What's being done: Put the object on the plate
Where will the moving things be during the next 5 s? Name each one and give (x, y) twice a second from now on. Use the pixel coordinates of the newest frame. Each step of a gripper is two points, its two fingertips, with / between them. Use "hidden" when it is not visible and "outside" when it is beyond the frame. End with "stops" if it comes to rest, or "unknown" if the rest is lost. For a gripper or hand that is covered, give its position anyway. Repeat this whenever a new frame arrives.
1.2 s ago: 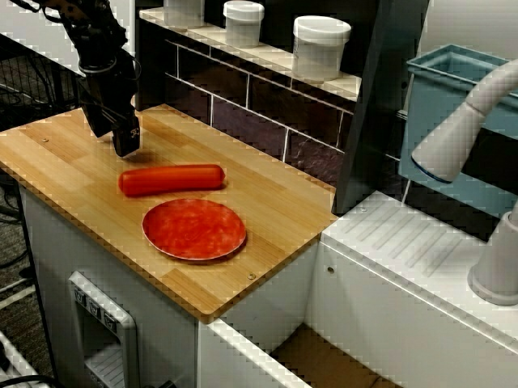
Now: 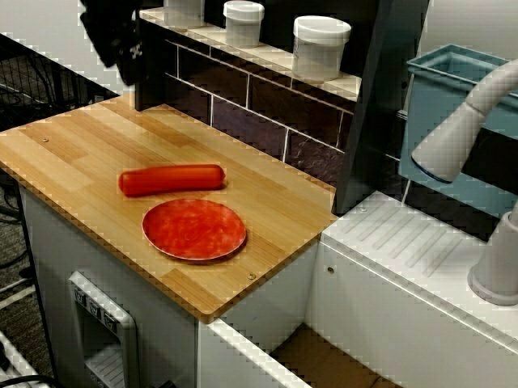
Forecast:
red toy sausage: (172, 179) (172, 179) (172, 179) (172, 179) (172, 179) (165, 160) (159, 140) (160, 138) (173, 158) (191, 191) (184, 203)
black robot gripper: (134, 82)/(109, 63) (153, 116)/(132, 95) (173, 149)/(155, 126) (173, 164)/(155, 141) (173, 185)/(159, 162) (169, 170)/(157, 150) (165, 155)/(155, 137) (165, 154)/(155, 137) (177, 176)/(166, 157) (195, 210)/(185, 191) (184, 212)/(176, 191)

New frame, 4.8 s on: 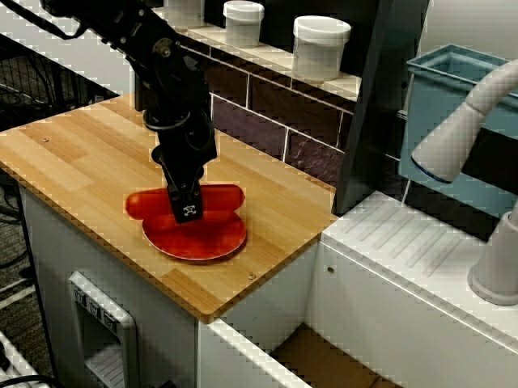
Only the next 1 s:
black robot gripper: (189, 220)/(180, 200) (177, 199)/(169, 177) (166, 179)/(157, 155)

